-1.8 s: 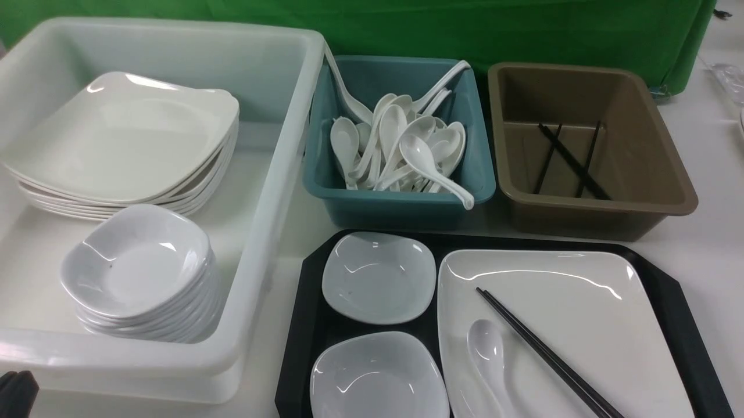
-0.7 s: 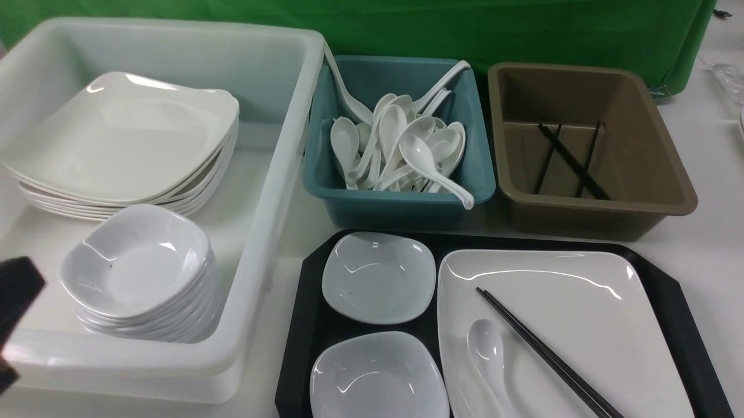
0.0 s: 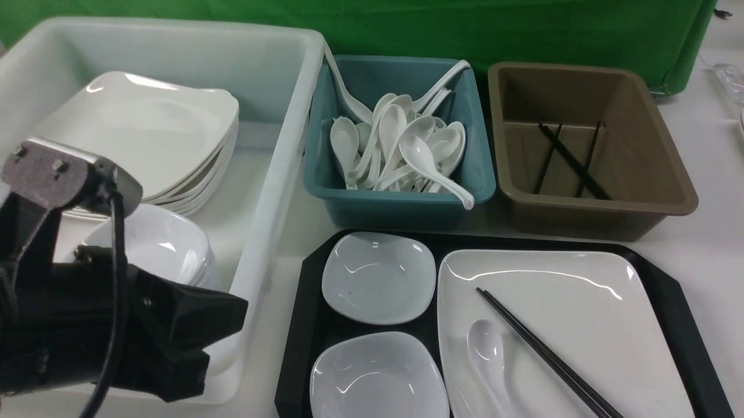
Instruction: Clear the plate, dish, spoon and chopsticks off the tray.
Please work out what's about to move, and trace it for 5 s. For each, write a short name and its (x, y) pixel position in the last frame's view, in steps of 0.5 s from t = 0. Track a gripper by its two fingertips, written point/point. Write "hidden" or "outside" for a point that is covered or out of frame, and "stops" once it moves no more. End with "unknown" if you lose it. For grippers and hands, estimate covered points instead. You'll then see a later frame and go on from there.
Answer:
black chopsticks: (553, 358) (553, 358) (553, 358) (557, 341) (582, 214) (598, 107) (564, 122) (556, 130) stops
white soup spoon: (492, 369) (492, 369) (492, 369) (492, 369) (492, 369) (492, 369) (492, 369) (492, 369) (491, 370) (485, 349) (460, 181)
robot's left gripper: (230, 312)/(232, 313) (236, 313)/(237, 315) (232, 337)/(233, 339) (229, 334)/(231, 336) (229, 326)/(230, 328) (222, 204)/(224, 206) (222, 239)/(224, 241) (222, 245)/(224, 247) (224, 252)/(226, 254) (225, 255)/(227, 257) (223, 245)/(224, 247)
robot's right gripper: outside outside (601, 397)/(631, 372) (564, 408)/(593, 386) (579, 396)/(588, 388) (591, 91)/(604, 90) (569, 110)/(606, 111) (557, 330)/(585, 316) (483, 417)/(522, 398) (482, 416)/(505, 405) (451, 299)/(464, 293)

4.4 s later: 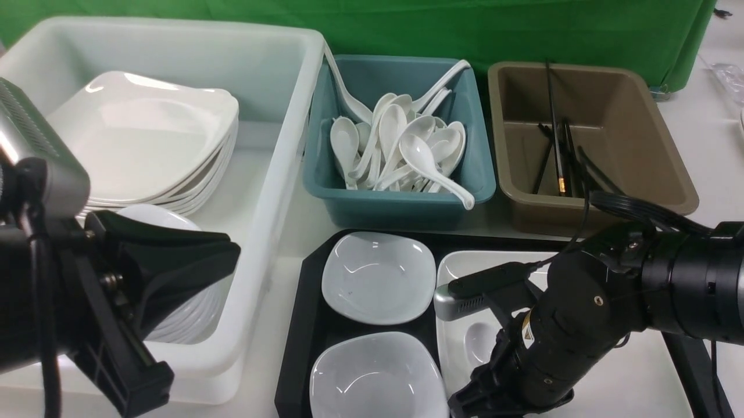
white soup spoon: (488, 372) (463, 203) (443, 81) (446, 146) stops
large white square plate: (558, 345) (558, 345) (558, 345) (558, 345) (558, 345) (558, 345) (558, 345) (574, 342) (551, 289) (346, 77) (191, 82)
robot's left gripper: (225, 255)/(227, 257) (223, 248)/(225, 250) (228, 241)/(230, 243) (223, 258)/(225, 259) (223, 258)/(224, 260) (223, 258)/(224, 260) (223, 258)/(224, 260) (223, 258)/(224, 260) (188, 236)/(190, 238) outside outside
robot's right gripper: (479, 417)/(508, 404) (462, 341)/(476, 334) (433, 88)/(452, 87) (488, 154)/(506, 146) outside/(540, 392) outside/(492, 410) outside/(479, 416) outside (498, 268)/(503, 260) (315, 35)/(319, 25) (117, 101)/(115, 91)

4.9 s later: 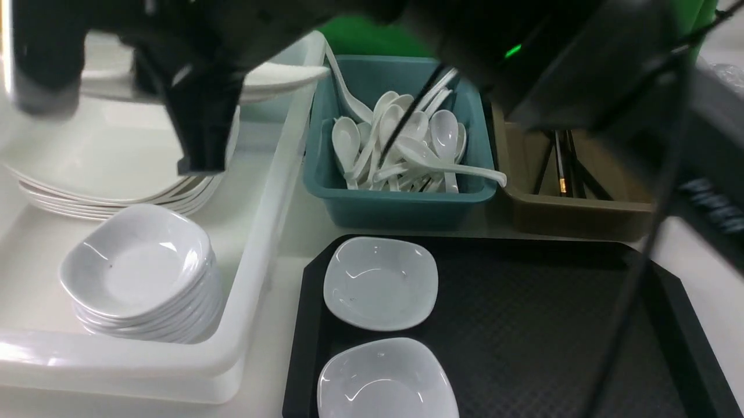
large white square plate: (195, 79) (173, 96) (150, 113) (128, 130) (122, 132) (122, 132) (122, 132) (122, 132) (122, 132) (122, 132) hidden
robot's left gripper: outside outside outside outside outside (26, 406)/(28, 408) (264, 384)/(265, 386) outside (429, 413)/outside outside (457, 385)/(459, 388)
robot's right gripper: (145, 89)/(144, 79) (127, 165)/(124, 157) (141, 180)/(139, 173) (154, 167)/(151, 153) (160, 177)/(164, 131) (292, 50)/(294, 48) (684, 242)/(687, 240) outside outside outside outside

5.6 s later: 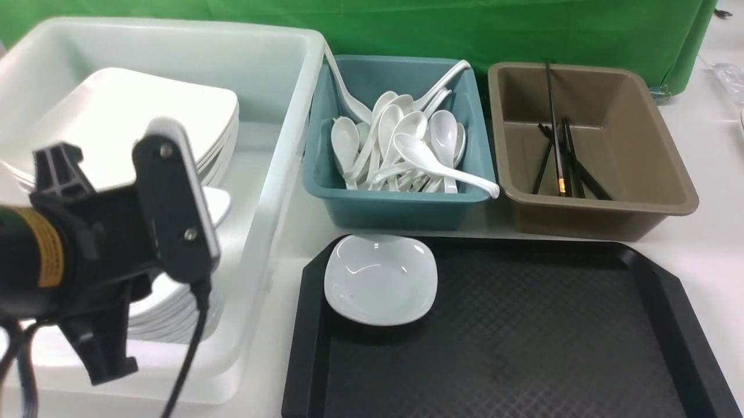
small white dish: (156, 235) (131, 255) stops
small white dish: (380, 280) (380, 280) (380, 280) (380, 280) (380, 280) (380, 280) (402, 267) (438, 245) (206, 210) (131, 248) (131, 251)
robot's left gripper: (148, 257)/(149, 260) (126, 264)/(128, 274) (132, 261)/(156, 315) (297, 232)/(298, 234) (443, 314)/(460, 338) (405, 303)/(431, 338) (425, 322)/(432, 332) (465, 259)/(467, 262) (186, 215)/(187, 218) (121, 258)/(123, 261) (136, 249)/(162, 298)

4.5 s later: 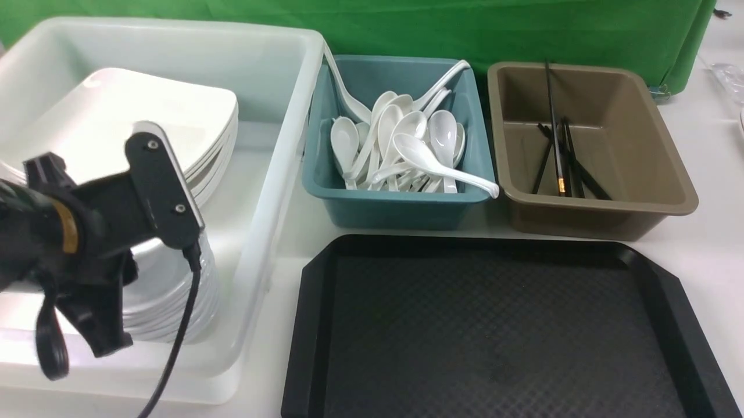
robot's left gripper: (121, 258)/(123, 261) (136, 249)/(162, 298) (144, 265)/(160, 279) (101, 266)/(103, 267) (115, 293)/(117, 294) (114, 292)/(116, 294) (113, 292)/(115, 294) (112, 291)/(114, 292) (17, 367)/(19, 367) (26, 385)/(28, 385) (26, 385)/(28, 385)

